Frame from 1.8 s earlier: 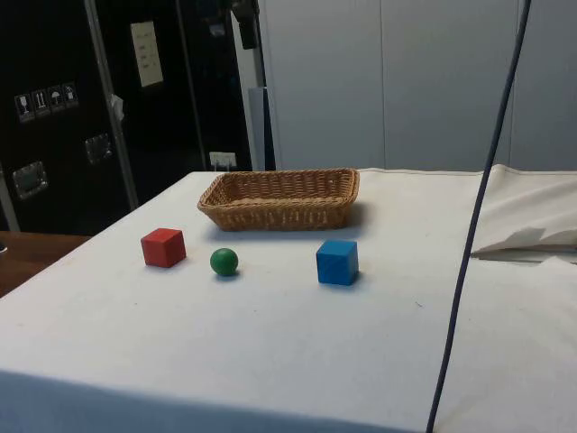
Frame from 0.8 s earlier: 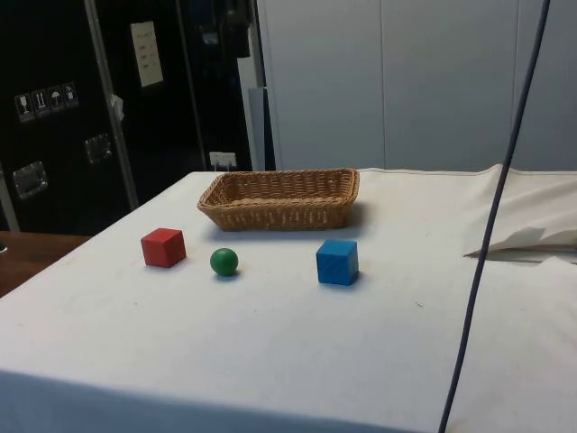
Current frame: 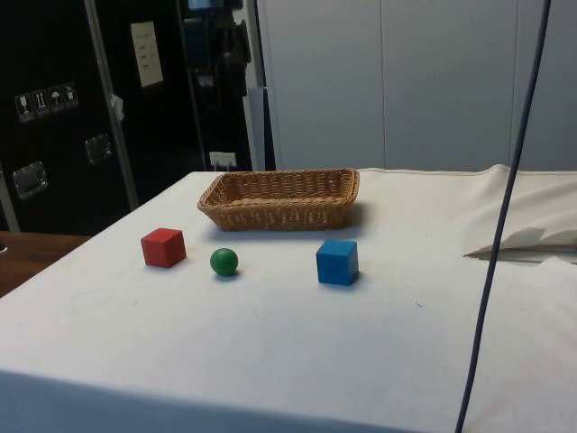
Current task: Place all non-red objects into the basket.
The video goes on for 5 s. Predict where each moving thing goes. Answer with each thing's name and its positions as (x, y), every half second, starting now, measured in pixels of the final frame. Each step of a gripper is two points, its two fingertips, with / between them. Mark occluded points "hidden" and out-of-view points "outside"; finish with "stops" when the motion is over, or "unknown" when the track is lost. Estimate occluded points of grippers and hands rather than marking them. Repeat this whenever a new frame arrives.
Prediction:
green ball: (224, 262) (224, 262) (224, 262) (224, 262) (224, 262) (224, 262) (224, 262) (224, 262) (224, 262) (222, 251) (215, 223)
robot gripper: (209, 105)/(239, 95) (212, 138)/(240, 123) (209, 174)/(236, 156) (207, 202)/(233, 184) (208, 225)/(234, 205) (212, 248)/(238, 226) (212, 264)/(238, 240) (212, 273)/(235, 249) (215, 274)/(233, 254) (214, 264)/(228, 247) (207, 237)/(223, 220)

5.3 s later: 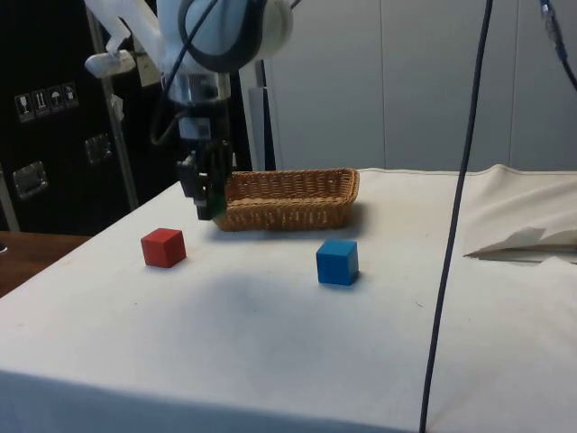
green ball: (213, 204) (217, 187) (231, 180) (242, 184) (248, 187) (250, 189) (262, 191) (289, 194) (318, 193) (336, 194) (334, 199)
robot gripper: (205, 218)/(221, 202) (211, 200)/(225, 186) (225, 193)/(237, 180) (236, 196)/(248, 183) (242, 198)/(254, 186) (245, 200)/(256, 188) (246, 198)/(259, 185) (244, 192)/(263, 174) (242, 175)/(263, 158) (243, 157)/(264, 142) (247, 140)/(270, 127)

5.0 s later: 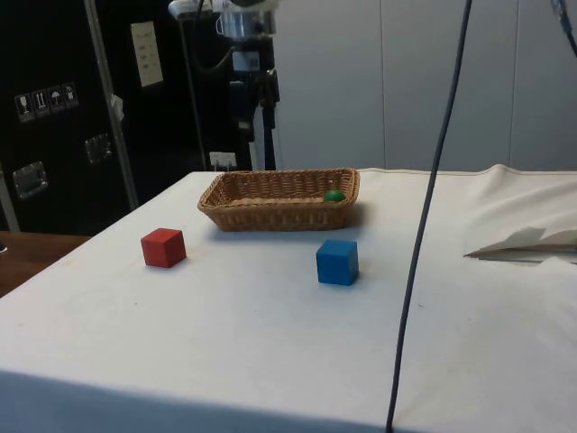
robot gripper: (247, 140)/(270, 127) (255, 126)/(277, 115) (269, 114)/(291, 106) (285, 107)/(307, 100) (301, 101)/(323, 94) (318, 96)/(340, 88) (333, 97)/(354, 90) (339, 111)/(360, 101) (334, 130)/(356, 116) (330, 149)/(352, 131) (323, 172)/(345, 153)

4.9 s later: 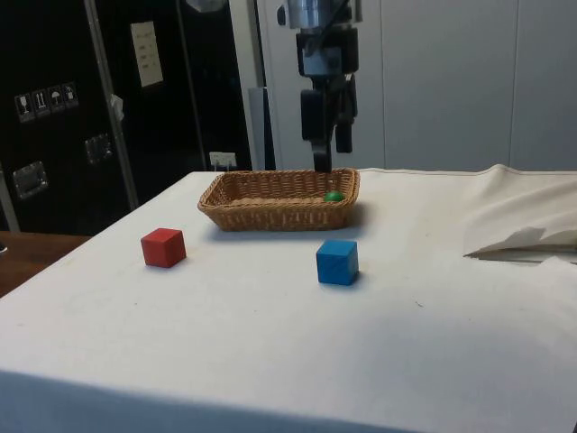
robot gripper: (323, 170)/(344, 151) (325, 179)/(345, 162) (327, 200)/(343, 183) (324, 215)/(341, 196) (321, 231)/(339, 210) (318, 245)/(338, 222) (319, 254)/(340, 229) (322, 259)/(343, 233) (325, 262)/(346, 235) (329, 265)/(347, 239) (333, 264)/(344, 245)

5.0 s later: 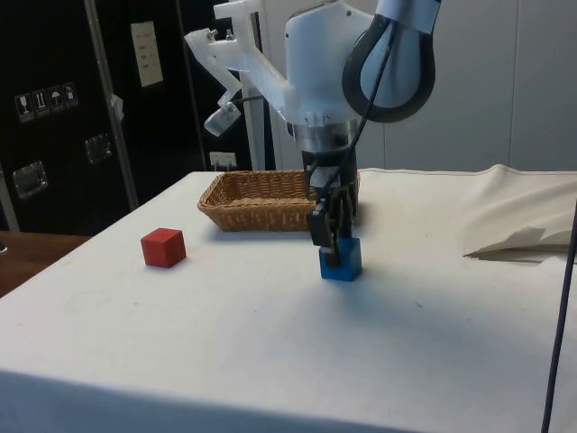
blue cube: (341, 259) (336, 229) (330, 200) (306, 185) (295, 177) (281, 175) (268, 173) (256, 171) (252, 171) (253, 177) (256, 185)
robot gripper: (333, 264)/(344, 245) (328, 234)/(340, 216) (322, 204)/(335, 188) (297, 189)/(312, 174) (284, 180)/(300, 165) (271, 179)/(287, 164) (258, 178)/(273, 164) (246, 176)/(261, 163) (244, 176)/(258, 163) (245, 182)/(258, 168) (242, 183)/(259, 166)

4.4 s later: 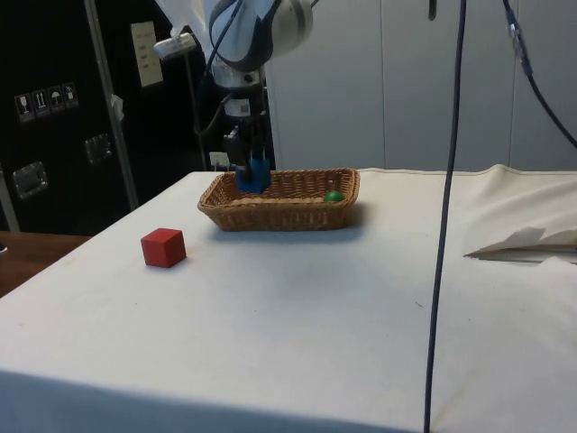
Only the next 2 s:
blue cube: (252, 175) (255, 183) (258, 191) (260, 196) (260, 196)
robot gripper: (245, 181)/(258, 168) (242, 183)/(259, 166) (240, 184)/(259, 165) (234, 180)/(256, 160) (225, 167)/(247, 150)

